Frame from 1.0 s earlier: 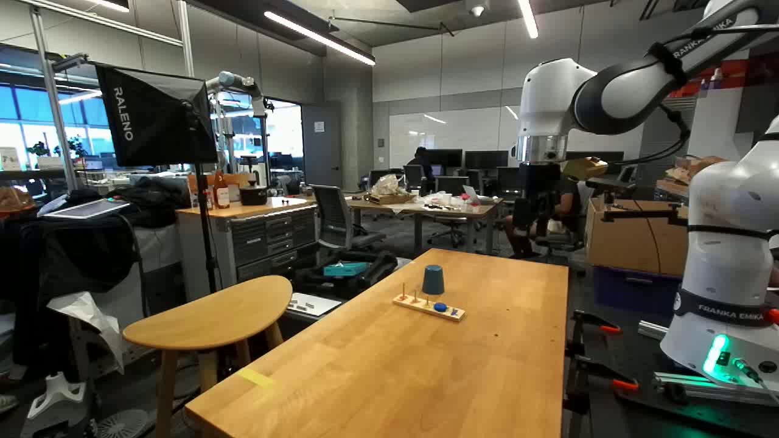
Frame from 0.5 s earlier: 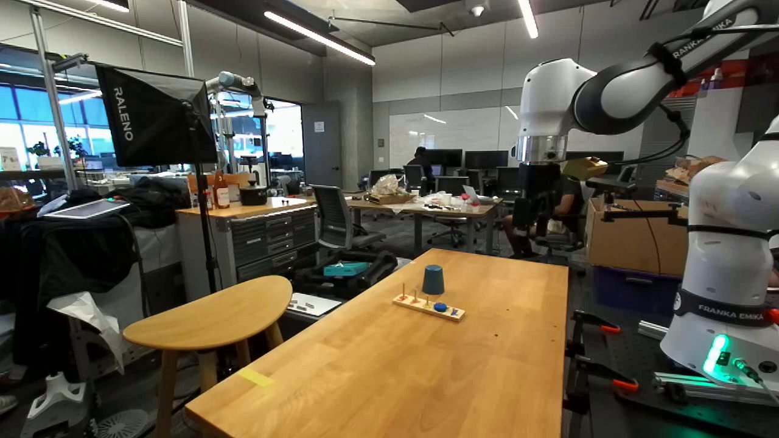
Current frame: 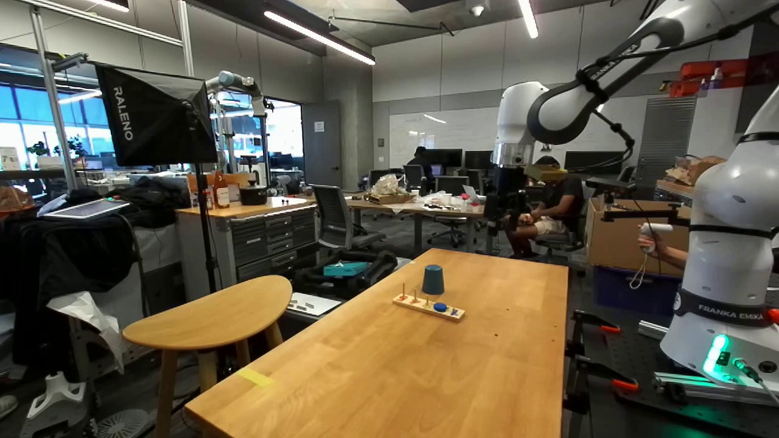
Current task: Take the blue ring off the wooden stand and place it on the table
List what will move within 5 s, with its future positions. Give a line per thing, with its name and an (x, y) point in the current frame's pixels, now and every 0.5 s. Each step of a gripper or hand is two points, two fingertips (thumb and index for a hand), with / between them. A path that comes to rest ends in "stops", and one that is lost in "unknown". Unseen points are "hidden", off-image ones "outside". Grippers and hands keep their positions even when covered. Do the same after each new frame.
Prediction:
white VR controller: (654, 234) (632, 245) (624, 252) (624, 261) (624, 270) (622, 272) (619, 273) (617, 274) (624, 259) (632, 265) (634, 262)
human hand: (651, 231)/(640, 237) (631, 244)/(619, 249) (623, 251)/(611, 254) (623, 260)/(611, 263) (623, 269)/(611, 273) (620, 271)/(609, 274) (618, 272)/(607, 276) (616, 273)/(605, 276) (623, 259)/(611, 261) (631, 265)/(620, 267) (634, 262)/(623, 265)
gripper: (511, 230)/(493, 236) (480, 248)/(464, 255) (450, 268)/(433, 276) (440, 279)/(422, 288) (445, 291)/(427, 301) (447, 297)/(428, 308) (451, 299)/(431, 309) (447, 305)/(433, 312) (443, 305)/(434, 310) (437, 289)/(427, 293) (458, 293)/(448, 297)

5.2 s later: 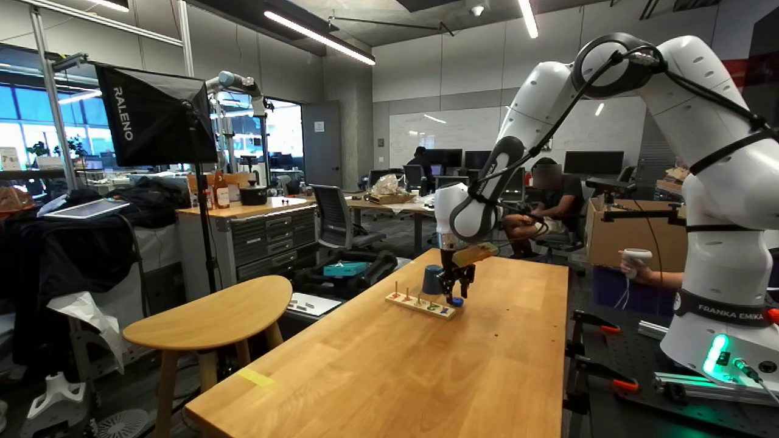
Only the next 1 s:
white VR controller: (634, 260) (654, 248) (673, 235)
human hand: (634, 259)/(623, 263) (655, 247)/(644, 251) (675, 235)/(665, 239)
gripper: (463, 297)/(451, 303) (456, 266)/(436, 274) (463, 224)/(447, 229)

